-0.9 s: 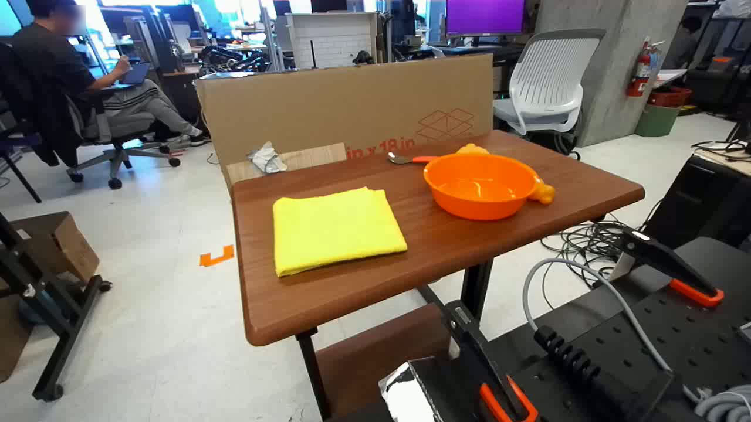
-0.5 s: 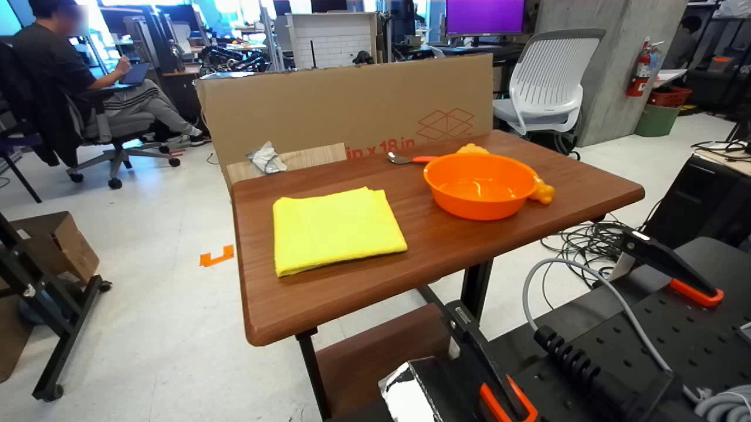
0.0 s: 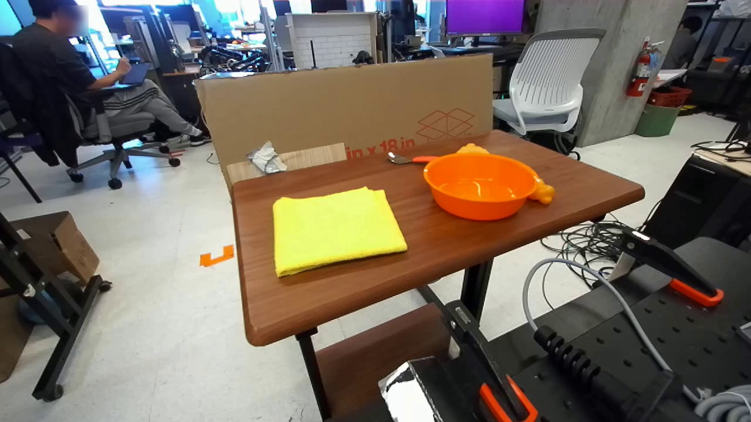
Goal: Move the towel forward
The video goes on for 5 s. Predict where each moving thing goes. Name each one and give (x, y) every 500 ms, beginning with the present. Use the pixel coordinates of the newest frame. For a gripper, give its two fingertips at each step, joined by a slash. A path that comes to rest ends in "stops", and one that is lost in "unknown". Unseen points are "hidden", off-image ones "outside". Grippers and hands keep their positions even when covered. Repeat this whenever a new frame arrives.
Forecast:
yellow folded towel: (337, 230) (337, 230) (337, 230) (337, 230) (337, 230) (337, 230) (337, 230) (337, 229) (337, 223) (345, 209) (356, 196)
gripper: outside outside outside outside (450, 89)/(373, 100) (392, 155)/(322, 169) (367, 202)/(301, 218) (363, 224)/(299, 242) (363, 221)/(300, 237) (367, 201)/(310, 214) (379, 189)/(326, 198)

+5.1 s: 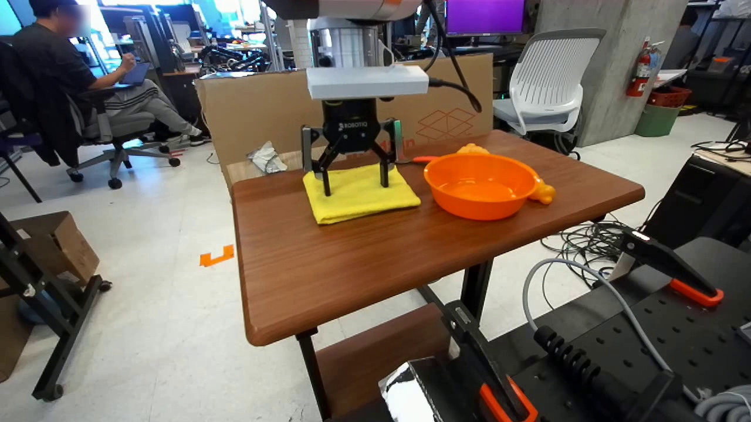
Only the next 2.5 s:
gripper: (383, 185)/(331, 194) (399, 175)/(350, 181) (407, 174)/(358, 177) (422, 163)/(376, 162) (423, 158)/(376, 156) (410, 149)/(360, 147)

